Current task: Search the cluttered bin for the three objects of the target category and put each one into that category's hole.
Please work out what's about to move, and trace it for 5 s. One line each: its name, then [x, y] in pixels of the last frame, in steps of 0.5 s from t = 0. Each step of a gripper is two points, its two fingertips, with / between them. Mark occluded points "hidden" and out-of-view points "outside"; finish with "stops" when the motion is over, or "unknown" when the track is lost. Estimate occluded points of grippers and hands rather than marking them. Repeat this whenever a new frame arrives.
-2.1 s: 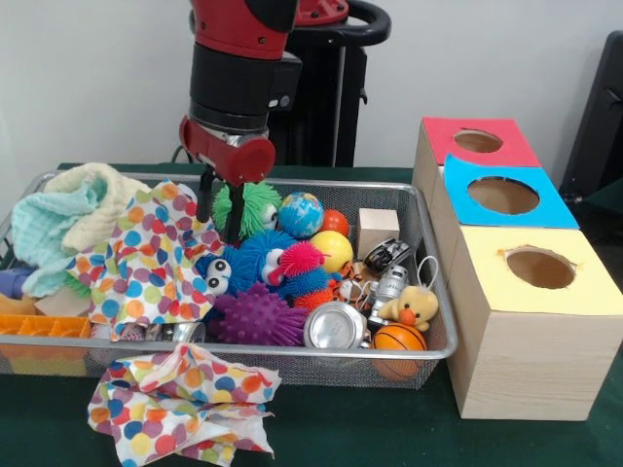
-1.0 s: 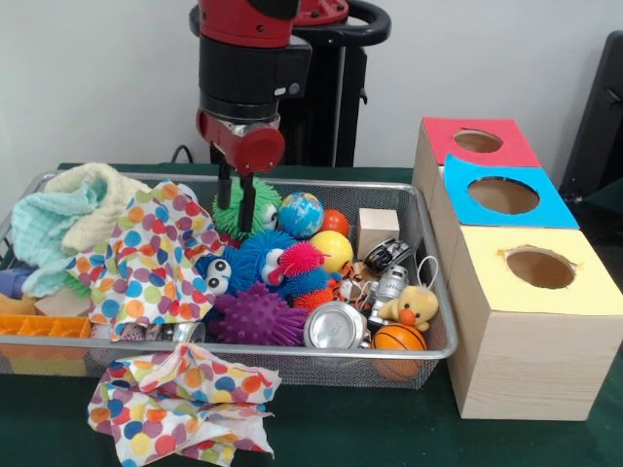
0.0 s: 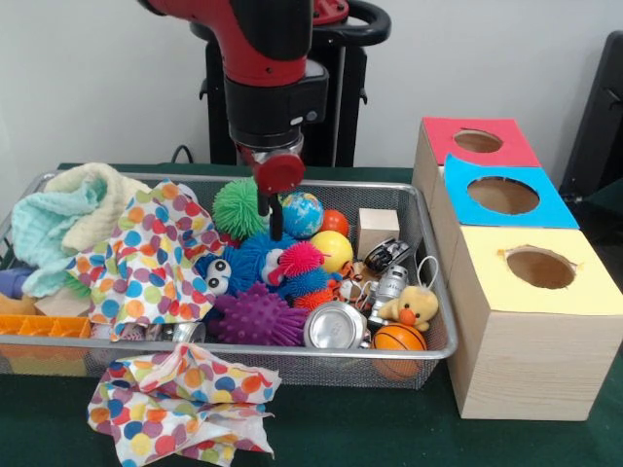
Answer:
blue googly-eyed puffer ball: [267, 258] [267, 258] [267, 258] [267, 258] [267, 258] [267, 258] [267, 258] [261, 260] [240, 272] [236, 265] [248, 260]
blue googly-eyed puffer ball: [222, 274] [222, 274] [222, 274] [222, 274] [222, 274] [222, 274] [221, 275] [212, 275] [181, 271] [170, 269] [173, 269]
purple spiky ball: [257, 321] [257, 321] [257, 321] [257, 321] [257, 321] [257, 321] [255, 323] [243, 326] [216, 329] stops
multicolored spiky caterpillar: [305, 280] [303, 281] [302, 281] [302, 281] [302, 281] [301, 282] [296, 283] [267, 289] [215, 293] [206, 290] [212, 292]
plush tiger: [350, 287] [350, 287] [350, 287] [350, 287] [350, 287] [346, 288] [335, 289] [311, 291] hidden hidden [220, 275]
yellow plush duck: [411, 307] [411, 307] [411, 307] [411, 307] [411, 307] [409, 309] [403, 309] [380, 313] [345, 348] stops
crushed silver can: [335, 331] [335, 331] [335, 331] [335, 331] [335, 331] [334, 331] [333, 332] [322, 333] [293, 330] stops
gray toy robot: [387, 295] [387, 295] [387, 295] [387, 295] [386, 296] [380, 297] [368, 297] [347, 297] [337, 304] stops
polka-dot napkin: [144, 263] [144, 263] [144, 263] [144, 263] [144, 263] [144, 263] [144, 263] [138, 265] [114, 272] stops
polka-dot napkin: [188, 224] [188, 224] [188, 224] [188, 224] [188, 224] [188, 224] [188, 224] [182, 225] [153, 226] [144, 226] [149, 228]
gripper: [272, 232]/[261, 213] [321, 248]/[309, 229] [360, 257]/[348, 238] [386, 276]/[374, 257] [392, 293]/[380, 275] [386, 304]/[373, 285] [375, 312]/[354, 295] [340, 316]/[314, 301] [227, 313]/[202, 297] [201, 311]/[178, 295] [228, 245]/[210, 227]

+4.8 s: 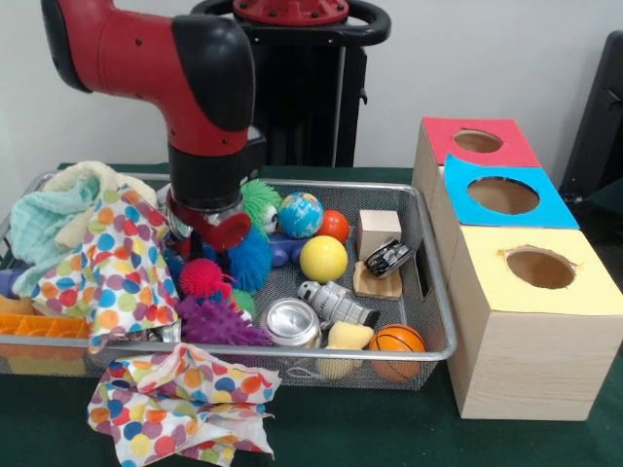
blue googly-eyed puffer ball: [243, 259] [256, 262] stops
polka-dot napkin: [146, 228] [154, 229] [154, 229] [154, 229] [154, 229] [154, 229] [154, 229] [154, 229] [153, 228] [154, 228] [160, 230]
gripper: [217, 280]/[197, 263] [252, 193]/[234, 173] [288, 168]/[269, 149] [289, 180]/[268, 162] [244, 200]/[224, 182] [189, 209]/[169, 189] [154, 211]/[135, 190] [140, 210]/[121, 189] [126, 208]/[107, 186] [118, 207]/[100, 185] [138, 218]/[122, 197]

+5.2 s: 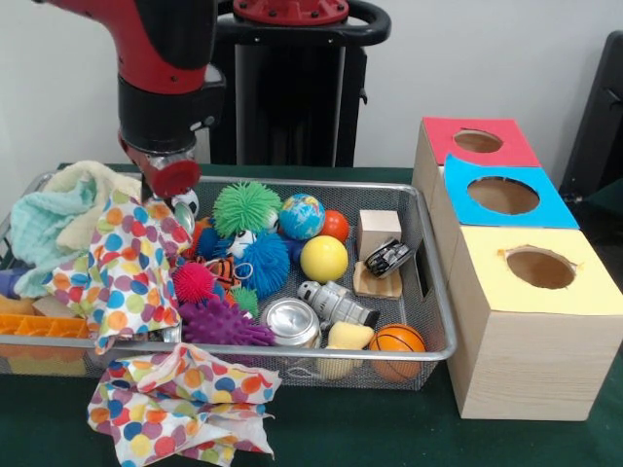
green puffer ball: [246, 209] [249, 209] [250, 208] [251, 209] [253, 211] [261, 214] [269, 216] hidden hidden [290, 218] [287, 229]
globe ball: [302, 217] [302, 217] [302, 217] [303, 217] [306, 218] [313, 219] [316, 215] [332, 202] [338, 193] [342, 194] [312, 202]
red-orange ball: [331, 227] [331, 227] [331, 227] [332, 227] [334, 228] [343, 228] [345, 228] hidden [349, 224] [349, 226] hidden
yellow ball: [324, 259] [324, 259] [324, 259] [329, 258] [336, 258] [343, 256] [348, 251] [366, 232] [377, 204] [379, 200] [361, 197]
blue googly-eyed puffer ball: [259, 262] [259, 262] [260, 263] [269, 262] [284, 261] [299, 257] [311, 254] [340, 248] [379, 247] [385, 245] [385, 244]
blue googly-eyed puffer ball: hidden hidden hidden hidden [187, 284] [198, 286] [208, 288] [221, 287] stops
multicolored spiky caterpillar: [211, 293] [215, 297] [216, 297] [224, 296] [237, 295] [249, 295] [260, 296] [291, 295] [323, 297] stops
plush tiger: [222, 273] [223, 274] [225, 275] [238, 277] [261, 279] [279, 283] [306, 290] [345, 293] [368, 282] stops
crushed silver can: [291, 329] [291, 329] [291, 329] [291, 329] [291, 329] [292, 329] [298, 330] [311, 331] stops
gray toy robot: [337, 304] [337, 304] [337, 304] [337, 304] [337, 304] [338, 304] [358, 306] [386, 301] [394, 300] stops
crushed black can: [387, 259] [387, 259] [387, 259] [387, 259] [387, 259] [390, 259] [390, 258] [402, 242] [411, 201] [413, 193] [407, 195]
polka-dot napkin: [118, 273] [132, 270] [133, 271] [129, 272] stops
polka-dot napkin: [164, 232] [182, 258] [183, 261] [185, 256] [192, 249] [191, 245] [202, 249] [240, 248] [283, 253] [292, 250] [290, 252]
mint green cloth: [49, 232] [52, 235] [54, 236] [56, 239] [58, 242] stops
cream cloth: [94, 198] [98, 203] [100, 205] [103, 206] [109, 206] [127, 206] [132, 209] [144, 213] stops
gripper: [166, 237]/[151, 216] [189, 278]/[174, 259] [190, 281]/[177, 261] [198, 281]/[191, 261] [253, 277]/[249, 256] [272, 282]/[270, 261] [295, 286]/[295, 264] [340, 281]/[339, 260] [364, 274]/[363, 253] [367, 269]/[363, 249] [339, 257]/[323, 239]

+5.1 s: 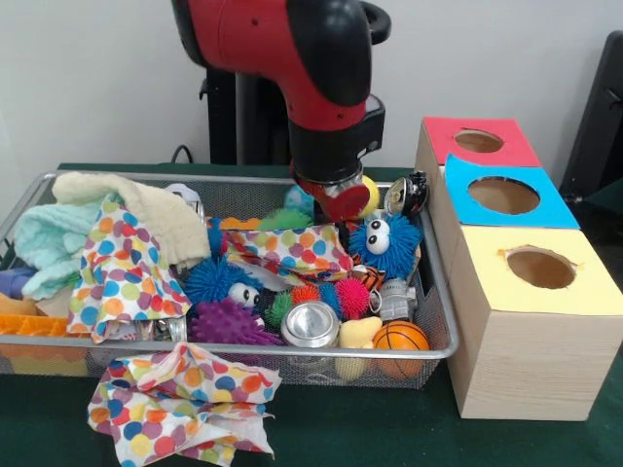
globe ball: [305, 204] [293, 203] [293, 203] [293, 203] [293, 203] [293, 203] [294, 203] [300, 203] [304, 203] [297, 203] [289, 204]
red-orange ball: hidden [343, 229] [343, 229] [343, 229] [343, 229] [343, 229] [343, 229] [344, 227] [344, 219] [343, 211] hidden
yellow ball: [357, 197] [329, 234] [330, 234] [330, 234] [330, 234] [330, 234] [332, 234] [336, 232] [346, 222] [356, 209] [356, 203]
blue googly-eyed puffer ball: [385, 244] [385, 244] [385, 244] [385, 244] [385, 244] [386, 244] [388, 244] [389, 244] [391, 244] [396, 240] [407, 222]
blue googly-eyed puffer ball: [222, 286] [220, 286] [220, 286] [220, 286] [220, 286] [222, 287] [230, 292] [244, 295] [253, 294] [248, 292] [253, 298]
purple spiky ball: [230, 329] [230, 329] [230, 329] [230, 329] [230, 329] [230, 329] [230, 331] [228, 330] [223, 327] [217, 323] [218, 324]
multicolored spiky caterpillar: [321, 300] [321, 302] [321, 302] [321, 302] [321, 302] [321, 302] [322, 302] [325, 302] [330, 303] [338, 300] [357, 298]
plush tiger: [366, 277] [364, 276] [364, 276] [364, 276] [364, 276] [365, 277] [367, 278] [368, 279] [370, 278] [376, 271] [399, 249]
polka-dot napkin: [125, 272] [124, 272] [124, 272] [123, 273] [121, 275] [117, 284] [117, 287] [118, 287] [122, 280] [136, 269] [148, 264]
polka-dot napkin: [290, 253] [286, 254] [286, 254] [286, 254] [287, 254] [291, 251] [296, 243] [303, 241] [316, 247] [333, 243] [350, 224]
mint green cloth: [58, 243] [58, 243] [58, 243] [58, 243] [60, 241] [66, 240] [67, 243] [83, 242] [112, 240] [145, 240] [184, 246]
cream cloth: [148, 214] [148, 214] [148, 214] [148, 214] [146, 215] [148, 221] [153, 239] [178, 256] [223, 260] [271, 255] [307, 262]
gripper: [337, 253]/[320, 235] [262, 224]/[241, 206] [168, 202]/[144, 184] [139, 209]/[124, 191] [146, 216]/[138, 197] [168, 237]/[160, 217] [170, 258]/[167, 238] [200, 274]/[208, 253] [261, 278]/[274, 256] [311, 291]/[326, 270] [339, 293]/[355, 272]

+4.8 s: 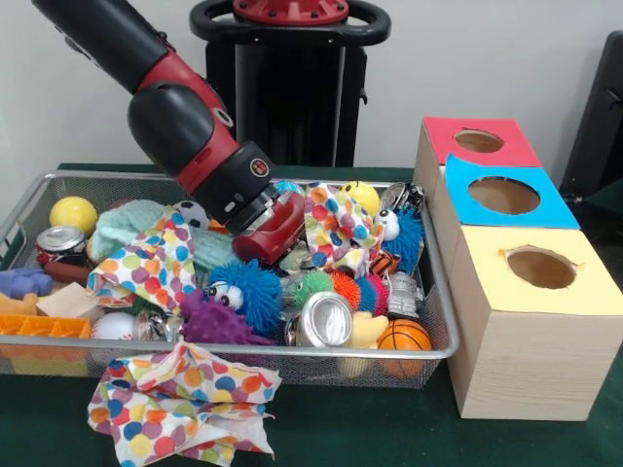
green puffer ball: hidden hidden hidden [350, 265] [302, 270] [120, 286] [98, 288] [93, 287] [86, 283] [64, 275] [58, 272]
globe ball: [288, 201] [291, 207] [286, 209] [238, 204] [219, 201] stops
blue googly-eyed puffer ball: [398, 236] [421, 201] [427, 189] [422, 199] [413, 209] [393, 224] [387, 227] stops
blue googly-eyed puffer ball: [245, 295] [265, 302] [273, 305] [272, 303] [256, 301] [191, 291] [186, 290] stops
multicolored spiky caterpillar: [342, 293] [381, 306] [394, 310] [392, 311] [390, 311] [385, 307] stops
plush tiger: [383, 263] [424, 227] [439, 212] [438, 216] [433, 223] [418, 241] [414, 244] stops
crushed silver can: [320, 326] [310, 337] [306, 341] stops
crushed black can: [402, 200] hidden hidden [411, 185] [405, 189] [398, 198] stops
polka-dot napkin: [148, 265] [148, 264] [148, 264] [148, 264] [134, 264] [64, 266] [52, 266] [46, 269] [35, 277] [39, 290] [37, 292]
polka-dot napkin: [341, 229] [365, 217] [368, 214] [386, 213] [389, 215] [325, 245] [314, 253] stops
mint green cloth: [161, 240] [220, 254] [243, 259] [247, 259] [227, 256] [137, 249] [119, 248] [109, 247] [83, 241] [41, 227] [14, 220]
cream cloth: [290, 258] [332, 268] [344, 272] [329, 262] [286, 253] [159, 242] [140, 243] [130, 242] [115, 238] [86, 224] [78, 226]
gripper: [325, 294]/[341, 273] [389, 274]/[401, 253] [385, 273]/[394, 253] [373, 294]/[364, 278] [322, 303]/[298, 289] [176, 294]/[156, 276] [156, 285]/[139, 266] [153, 282]/[136, 262] [120, 267]/[100, 247] [77, 247]/[58, 225] [50, 234]/[31, 212]

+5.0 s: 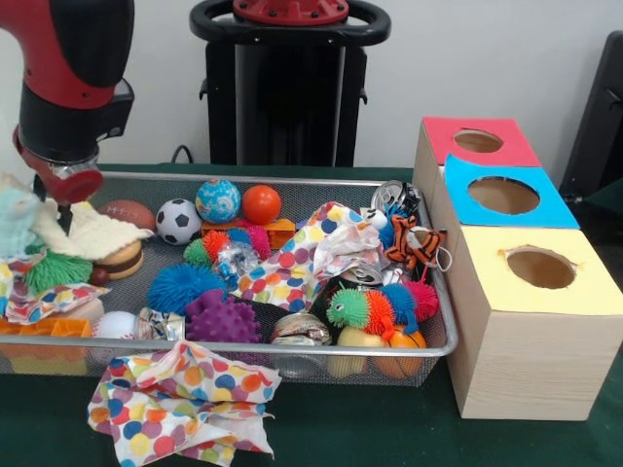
mint green cloth: [14, 220] [6, 238] [25, 223] [44, 220] [62, 226] [77, 242] stops
cream cloth: [78, 226] [70, 224] [78, 212] [91, 212] [118, 223] [128, 216] stops
gripper: [50, 234]/[32, 212] [48, 233]/[31, 210] [90, 235]/[82, 213] [121, 237]/[113, 216] [124, 229]/[113, 208] [104, 195]/[92, 174] [112, 199]/[100, 179] [152, 221]/[139, 201] [193, 233]/[180, 213] [213, 238]/[198, 218] [230, 248]/[215, 228]

